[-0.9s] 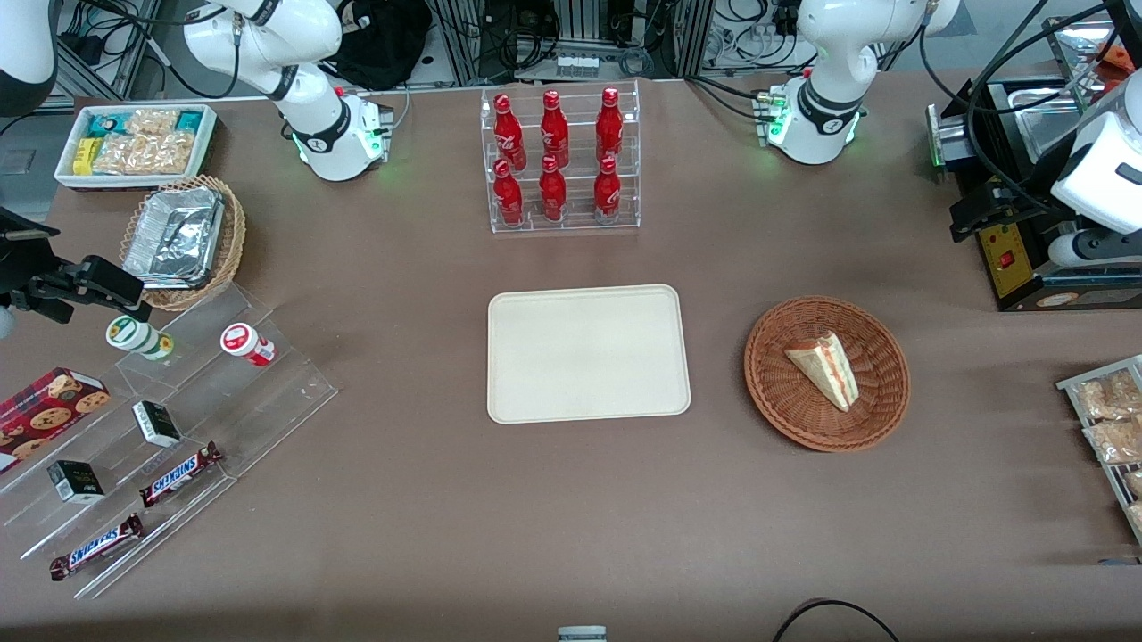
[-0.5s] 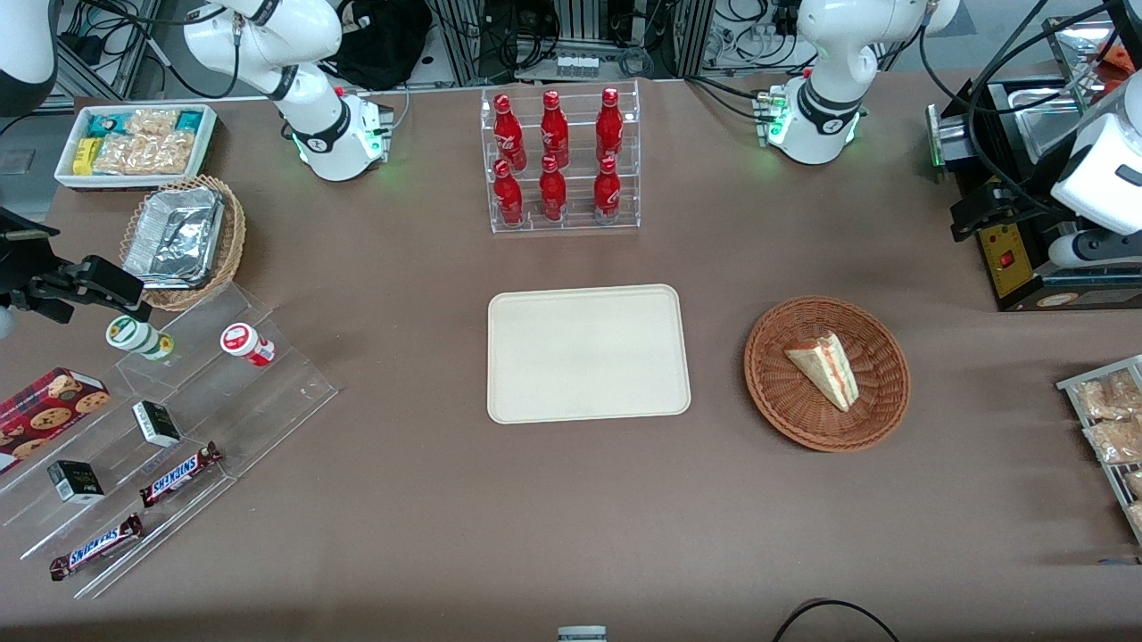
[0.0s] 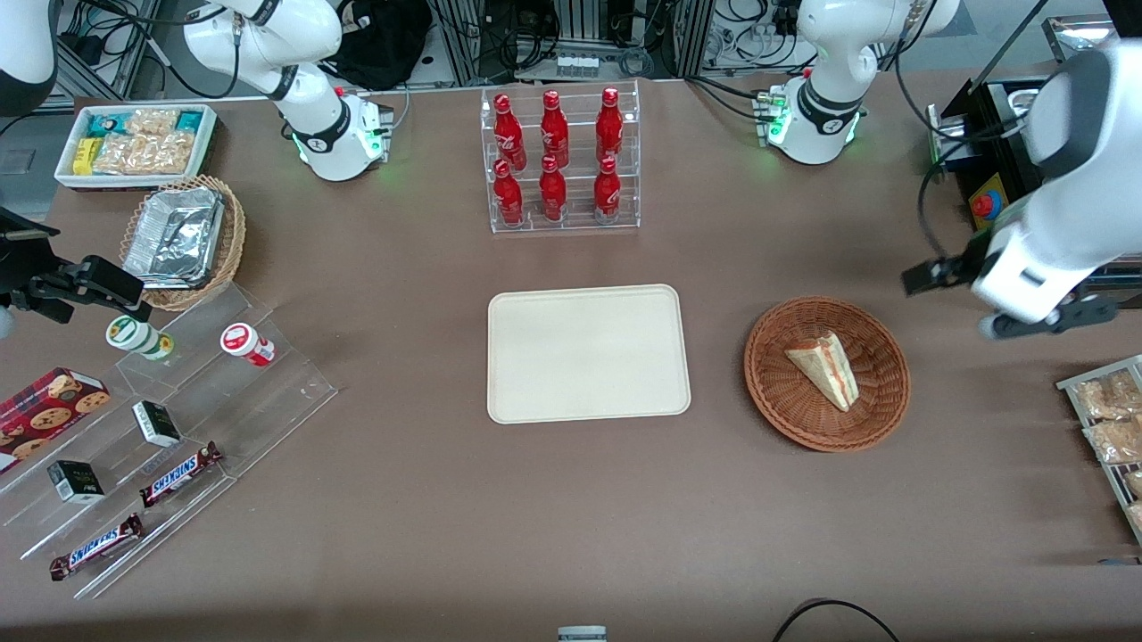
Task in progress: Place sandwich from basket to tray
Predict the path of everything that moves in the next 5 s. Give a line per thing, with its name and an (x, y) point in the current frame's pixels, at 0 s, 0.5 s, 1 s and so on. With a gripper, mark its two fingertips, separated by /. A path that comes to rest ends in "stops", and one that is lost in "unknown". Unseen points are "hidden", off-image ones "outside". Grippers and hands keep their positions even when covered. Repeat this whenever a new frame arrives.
triangular sandwich: (824, 367) (824, 367) (824, 367) (826, 366) (828, 365) (808, 360) (684, 353) (601, 348) (585, 351) stops
gripper: (912, 288)/(977, 275) (850, 344)/(893, 314) (819, 351)/(855, 321) (807, 359)/(842, 331) (820, 356)/(832, 348) (803, 336)/(811, 332) (658, 311)/(666, 309) (594, 320)/(601, 319) (582, 320)/(589, 320) (586, 334)/(598, 333) (565, 339)/(610, 332)

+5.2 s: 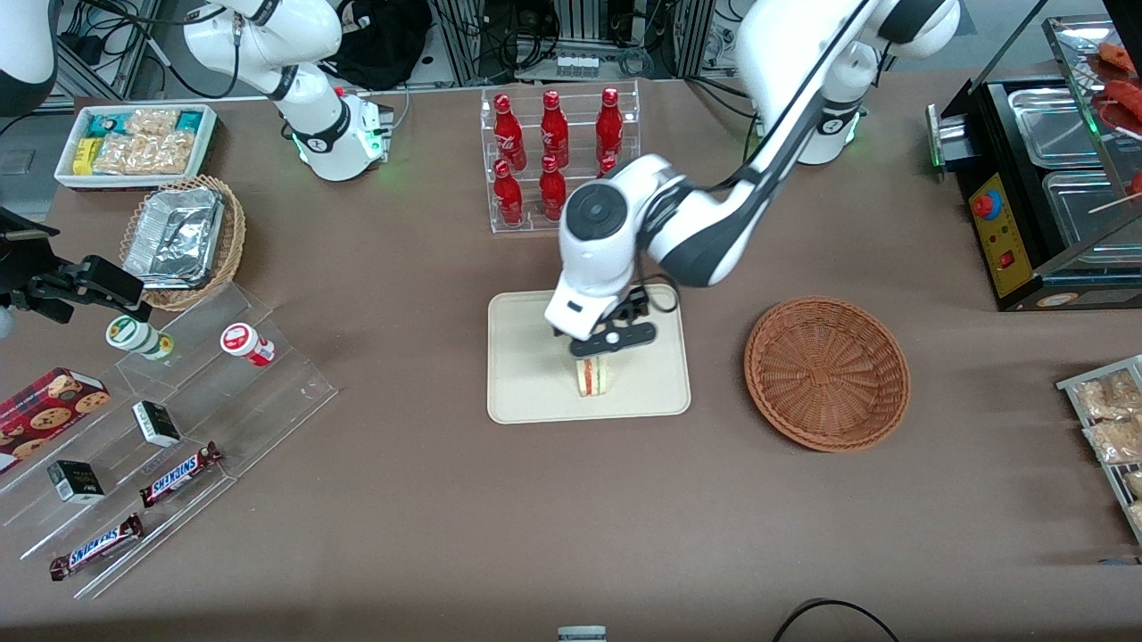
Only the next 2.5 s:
gripper: (578, 338)/(629, 325) (700, 315)/(758, 290) (850, 280)/(918, 260) (953, 233)/(1026, 225) (968, 223)/(1041, 218) (985, 230)/(1060, 224)

